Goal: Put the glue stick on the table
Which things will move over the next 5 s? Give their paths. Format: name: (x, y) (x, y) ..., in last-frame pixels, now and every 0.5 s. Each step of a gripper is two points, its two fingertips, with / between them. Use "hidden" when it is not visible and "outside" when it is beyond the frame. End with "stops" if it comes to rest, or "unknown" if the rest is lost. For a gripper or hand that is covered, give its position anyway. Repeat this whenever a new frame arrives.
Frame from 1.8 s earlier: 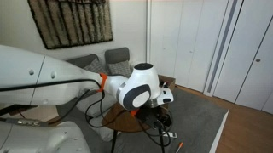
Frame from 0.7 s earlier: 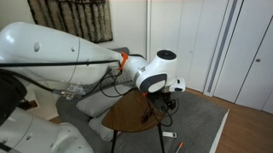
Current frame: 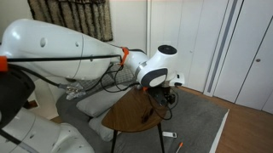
gripper: (168, 104)/(158, 94) (168, 104)/(158, 94) (149, 83)/(140, 75) (145, 71)/(135, 67) (148, 73)/(137, 71) (145, 74)/(135, 72) (142, 77)/(134, 75) (140, 80)/(136, 78) (142, 79)/(136, 78) (141, 80)/(135, 79) (140, 80)/(135, 79)

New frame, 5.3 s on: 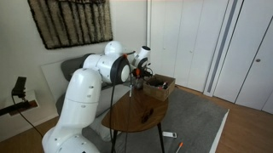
glue stick with orange cap: (137, 82) (139, 79) (140, 73) (142, 69) (142, 77) (140, 83) (145, 89) (150, 95) (150, 97) (151, 96) (150, 94)
gripper: (139, 80)/(136, 79) (140, 78)/(137, 77) (143, 70)/(140, 69) (145, 65)/(141, 64) (145, 73)/(141, 73) (143, 78)/(139, 77) (149, 83)/(145, 82) (152, 91)/(148, 91) (153, 92)/(149, 91) (155, 91)/(151, 90) (156, 89)/(152, 89)

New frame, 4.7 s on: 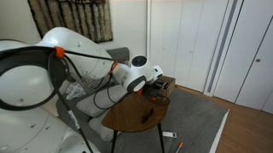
glue stick with orange cap: (151, 95) (149, 93) (141, 91) (130, 89) (120, 83) (114, 80) (114, 80) (119, 80) (131, 83) (138, 88) (140, 91)
gripper: (156, 90)/(152, 89) (155, 88)/(152, 87) (139, 89)/(136, 88) (133, 88)/(130, 87) (127, 81)/(124, 80) (114, 75)/(112, 74) (115, 75)/(113, 74) (118, 75)/(116, 74) (131, 79)/(129, 78) (139, 86)/(137, 84) (140, 90)/(139, 88)

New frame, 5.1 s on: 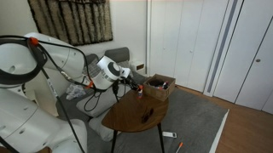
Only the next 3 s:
glue stick with orange cap: (140, 92) (141, 94) (140, 96) (140, 98) stops
gripper: (140, 90)/(139, 88) (140, 91)/(140, 89) (139, 94)/(138, 92) (139, 96)/(139, 93) (139, 96)/(139, 94) (140, 96)/(139, 90) (141, 86)/(140, 78)

